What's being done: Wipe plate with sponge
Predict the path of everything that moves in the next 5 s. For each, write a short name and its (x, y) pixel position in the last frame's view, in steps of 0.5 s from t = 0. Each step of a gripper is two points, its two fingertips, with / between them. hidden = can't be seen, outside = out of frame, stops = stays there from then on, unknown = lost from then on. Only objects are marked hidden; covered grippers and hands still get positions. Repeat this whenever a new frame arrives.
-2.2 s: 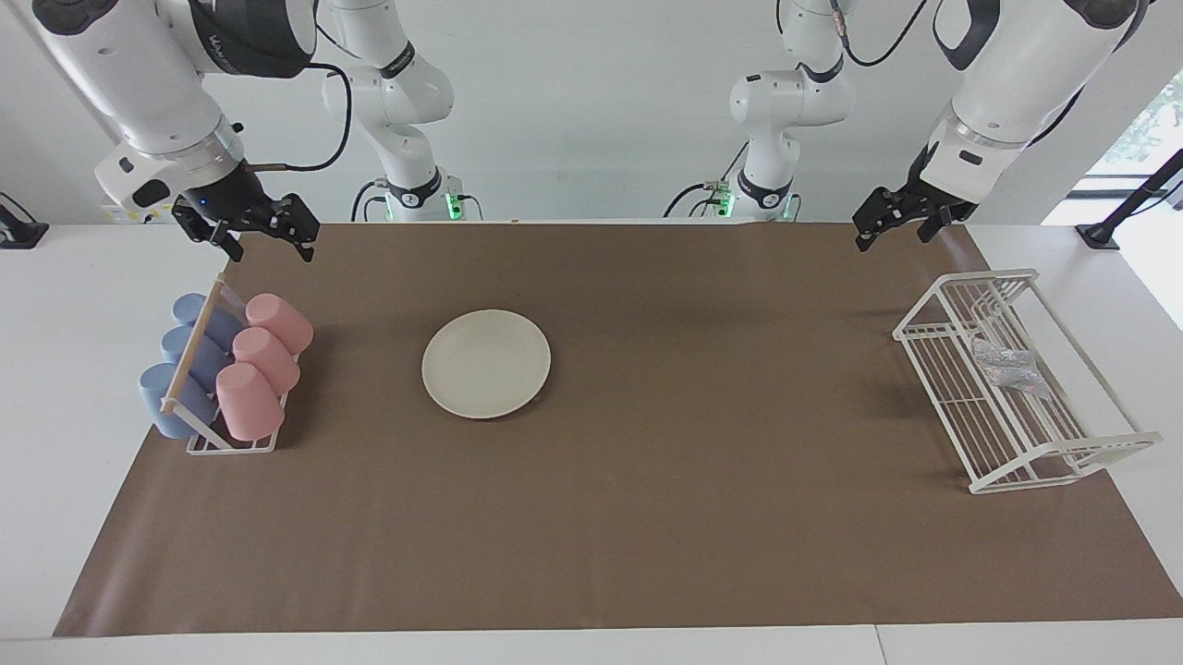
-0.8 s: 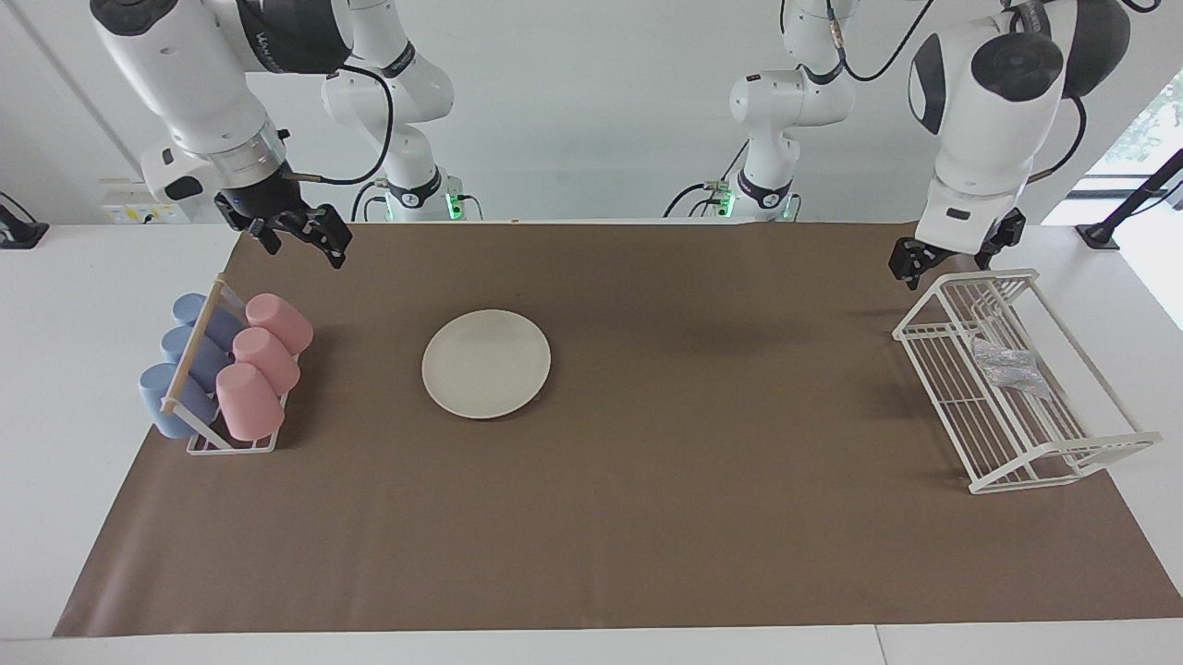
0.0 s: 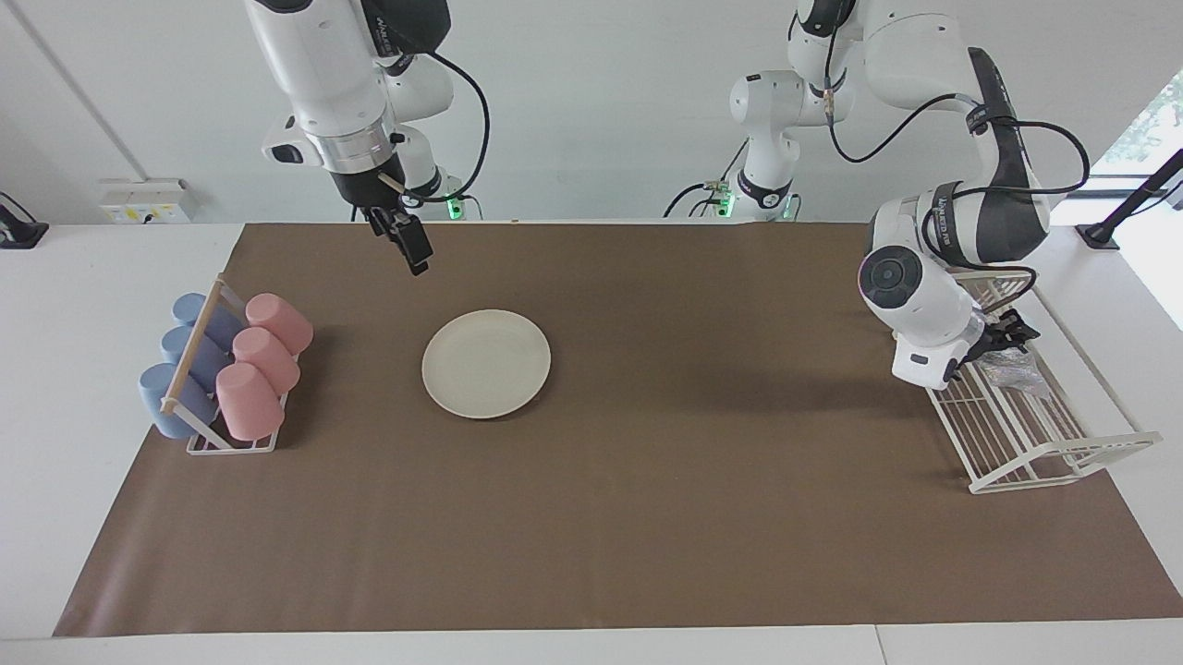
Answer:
silver mesh sponge: (1009, 366) (1009, 366) (1015, 371) (1016, 374) (960, 359) (857, 329) (776, 294) (715, 277) (673, 270) (652, 268) (650, 268)
robot's left gripper: (961, 374)/(1022, 348) (973, 378)/(1022, 357) (997, 372)/(1008, 368) (1008, 372)/(1012, 370) (953, 344)/(956, 343) (863, 317)/(866, 316) (782, 289)/(784, 290) (727, 269)/(727, 270) (686, 263)/(686, 265) (666, 255)/(666, 257) (664, 255)/(664, 256)
robot's right gripper: (388, 233)/(423, 270) (450, 219)/(471, 261) (470, 217)/(491, 258) (486, 231)/(505, 270) (507, 248)/(524, 289) (503, 250)/(519, 291) (522, 238)/(542, 284) (573, 246)/(591, 295) (600, 236)/(616, 284) (627, 239)/(646, 283) (628, 235)/(646, 277)

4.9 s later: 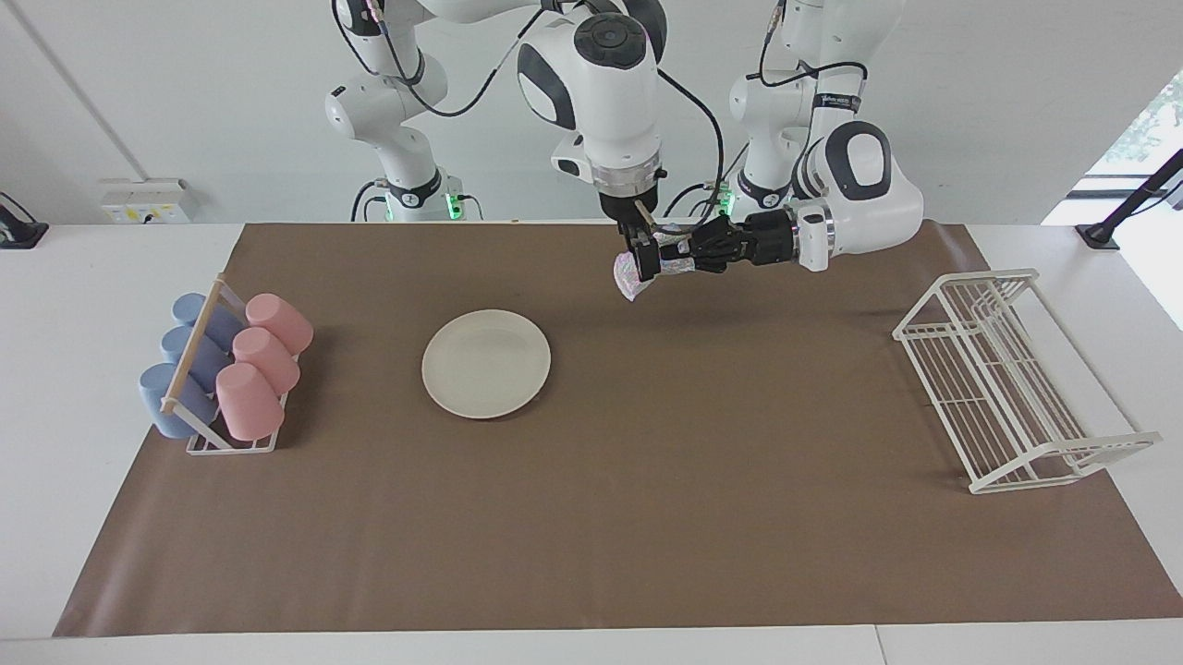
silver mesh sponge: (651, 268) (649, 268) (649, 268) (646, 269) (605, 297) (538, 342) (516, 344) (487, 355) (463, 360) (515, 351) (498, 357)
robot's left gripper: (665, 255)/(665, 257) (663, 254)/(663, 256) (663, 254)/(663, 256) (657, 248)/(657, 258) (672, 245)/(676, 270) (713, 254)/(738, 270) (752, 253)/(789, 265) (761, 256)/(800, 267) stops
robot's right gripper: (627, 234)/(646, 278) (634, 247)/(649, 282) (640, 267)/(643, 273) (637, 269)/(639, 274) (605, 303)/(607, 308) (521, 350)/(523, 354) (509, 353)/(510, 357) (477, 364)/(479, 368) (453, 370)/(455, 374) (516, 359)/(518, 363) (480, 374)/(482, 377)

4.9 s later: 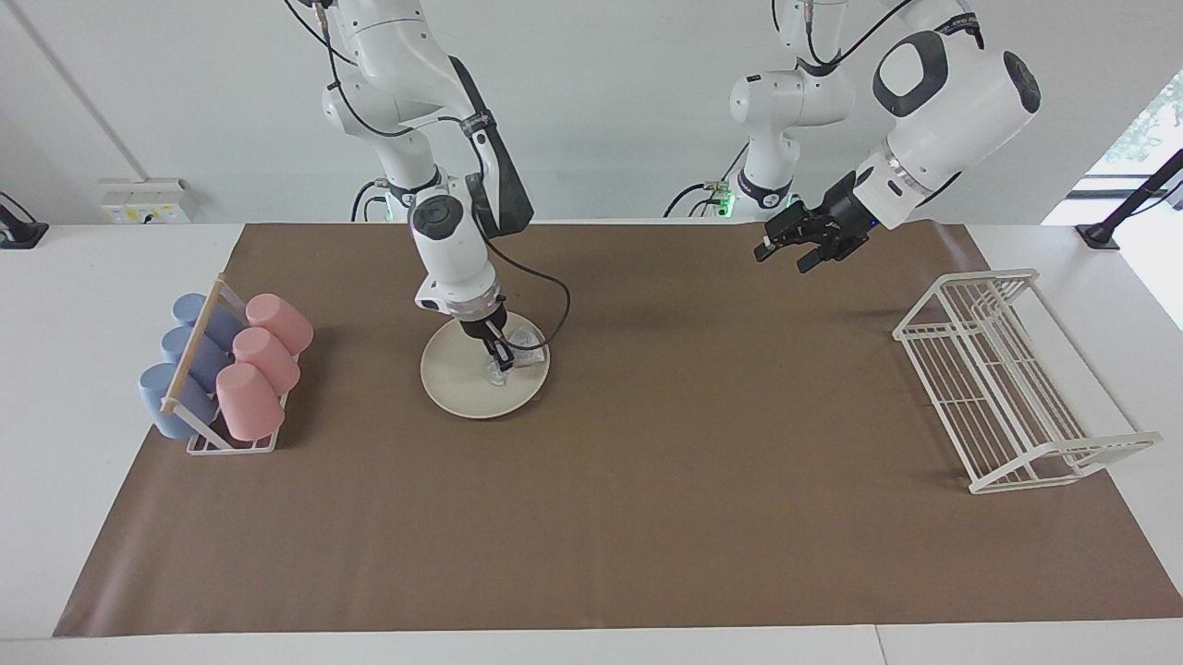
silver mesh sponge: (512, 353) (454, 369) (491, 361) (524, 353) (537, 348) (549, 338) (576, 308) (596, 291) stops
robot's left gripper: (761, 257)/(800, 267) (761, 257)/(800, 267) (761, 257)/(800, 267) (760, 256)/(799, 267) (763, 256)/(802, 267) (758, 255)/(793, 266) (721, 250)/(740, 273) (659, 252)/(672, 281) (643, 255)/(653, 285) (622, 264)/(632, 290) (620, 279)/(621, 280)
robot's right gripper: (501, 366)/(503, 370) (445, 382)/(448, 385) (493, 371)/(495, 374) (519, 362)/(521, 366) (526, 361)/(528, 365) (537, 348)/(539, 352) (551, 321)/(553, 326) (594, 291)/(595, 296) stops

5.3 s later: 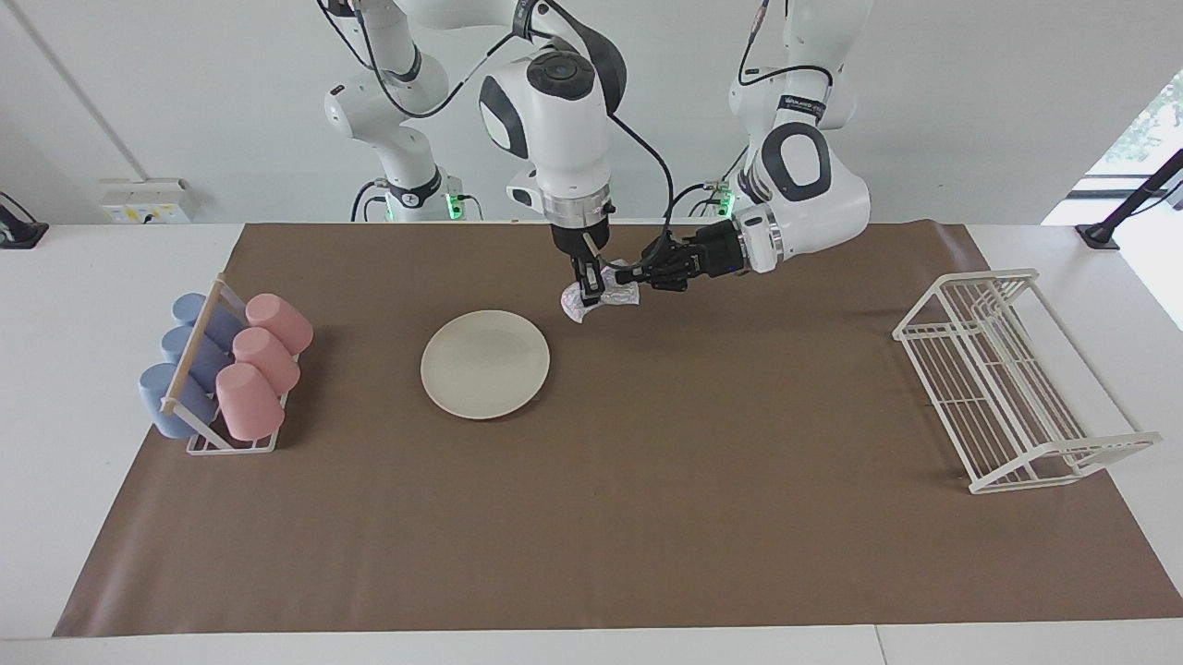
silver mesh sponge: (601, 292) (610, 299) (654, 312) (702, 317) (771, 307) (846, 288) (914, 289) (980, 302) (1007, 335) (1009, 353) (1007, 356)
robot's left gripper: (620, 280)/(621, 281) (623, 282)/(623, 284) (666, 299)/(666, 300) (710, 302)/(712, 303) (776, 289)/(778, 289) (836, 271)/(839, 270) (904, 262)/(906, 261) (956, 299)/(957, 298) (995, 335)/(997, 333) (987, 348)/(989, 347) (972, 359)/(998, 339)
robot's right gripper: (589, 297)/(591, 304) (547, 281)/(564, 315) (435, 252)/(483, 276) (313, 268)/(372, 274) (309, 269)/(370, 272) (294, 297)/(355, 295) (282, 288)/(344, 287) (258, 278)/(322, 279) (254, 270)/(317, 270) (253, 268)/(317, 268) (243, 270)/(310, 272)

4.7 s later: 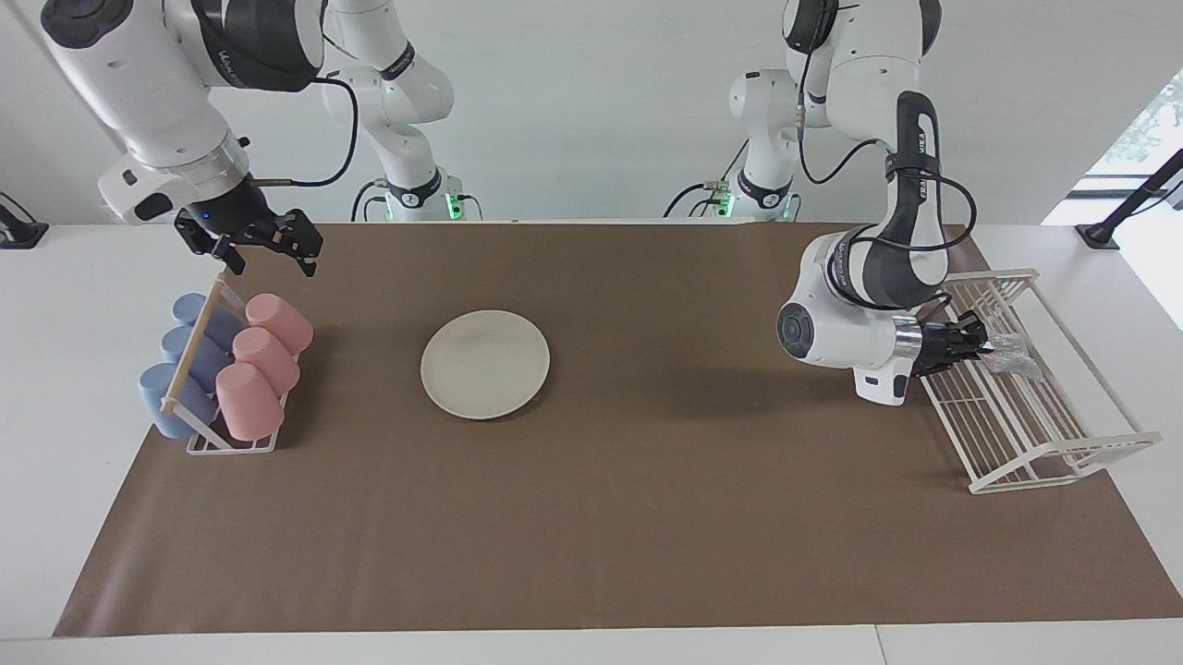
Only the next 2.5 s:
robot's left gripper: (983, 351)/(989, 347) (966, 361)/(998, 336) (928, 370)/(976, 334) (906, 344)/(960, 308) (897, 280)/(951, 256) (860, 232)/(918, 225)

